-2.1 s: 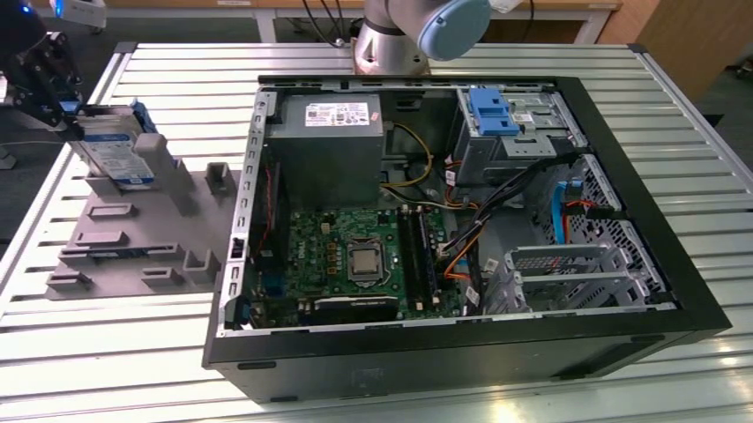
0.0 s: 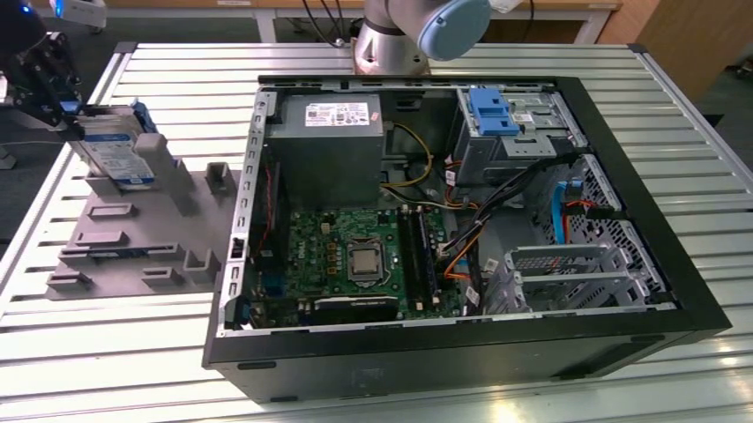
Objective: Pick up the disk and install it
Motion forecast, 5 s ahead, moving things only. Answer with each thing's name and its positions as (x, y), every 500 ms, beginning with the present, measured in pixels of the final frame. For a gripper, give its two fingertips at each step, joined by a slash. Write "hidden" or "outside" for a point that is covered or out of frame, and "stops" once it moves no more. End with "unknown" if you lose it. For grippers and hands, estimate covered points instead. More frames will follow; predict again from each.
hard disk in blue caddy: (121, 150) (120, 149) (119, 147) (116, 142) (113, 137) (110, 131) (108, 128) stops
black robot gripper: (78, 135)/(82, 121) (77, 134)/(82, 120) (75, 132)/(80, 118) (71, 126)/(76, 112) (66, 120)/(71, 106) (62, 114)/(67, 100) (59, 109)/(64, 95) (55, 106)/(61, 92) stops

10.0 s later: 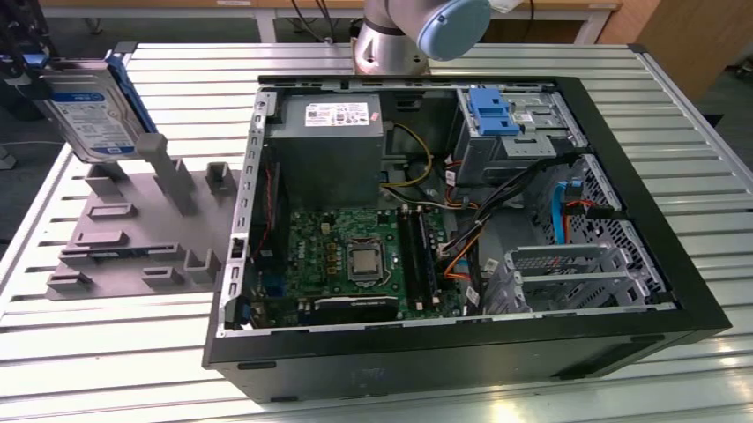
hard disk in blue caddy: (99, 114) (99, 113) (99, 113) (98, 112) (97, 111) (96, 110) (95, 108) (94, 106) (93, 104) stops
black robot gripper: (46, 93)/(52, 79) (45, 92)/(51, 78) (44, 91)/(50, 77) (44, 91)/(50, 77) (43, 90)/(48, 75) (42, 88)/(48, 74) (41, 86)/(46, 72) (39, 84)/(45, 70) (36, 81)/(42, 67) (34, 78)/(40, 64) (33, 76)/(39, 62)

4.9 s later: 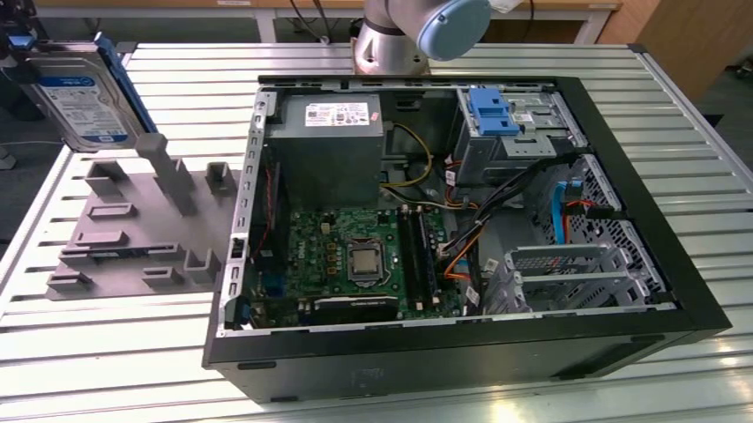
hard disk in blue caddy: (91, 100) (90, 99) (89, 98) (87, 95) (86, 93) (85, 90) (84, 88) (82, 86) (81, 84) stops
black robot gripper: (33, 76)/(39, 62) (31, 75)/(37, 61) (30, 73)/(36, 59) (28, 71)/(34, 56) (27, 68)/(32, 54) (24, 65)/(30, 51) (21, 62)/(27, 48) (19, 60)/(25, 46) (18, 57)/(24, 43) (16, 55)/(22, 41) (14, 52)/(20, 38)

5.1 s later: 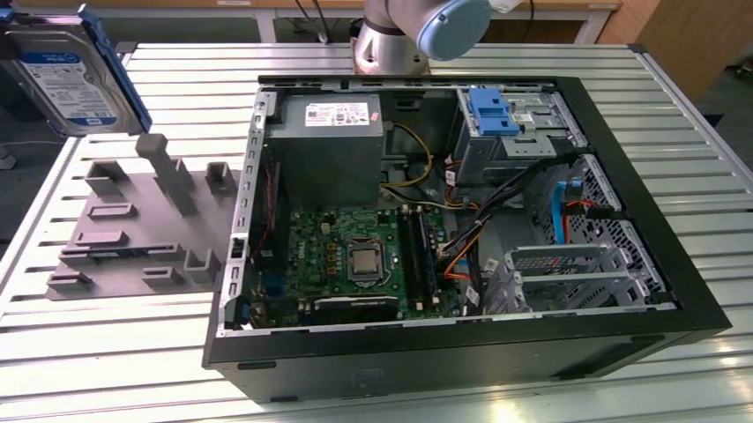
hard disk in blue caddy: (79, 79) (73, 72) (69, 65) (64, 56) (59, 46) (54, 37) (49, 28) (44, 20) (41, 15) (37, 9) (38, 8)
black robot gripper: (14, 52)/(20, 38) (7, 43)/(13, 29) (4, 38)/(9, 25) outside outside outside outside outside outside outside outside

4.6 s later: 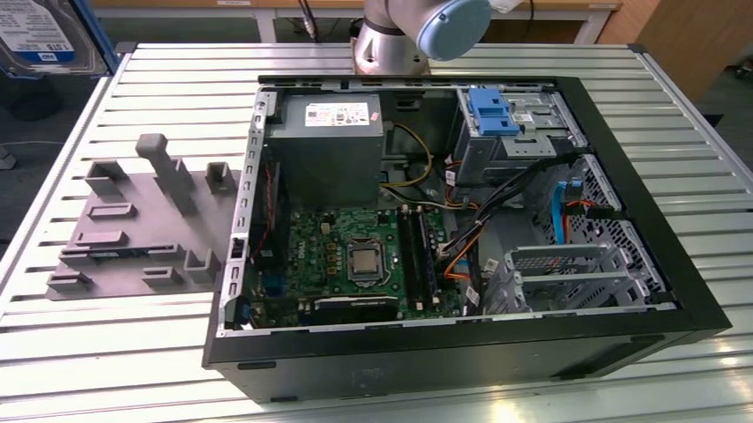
hard disk in blue caddy: (36, 8) (39, 8) (41, 7) (43, 7) (47, 7) (50, 7) (53, 7) (56, 7) (58, 7) stops

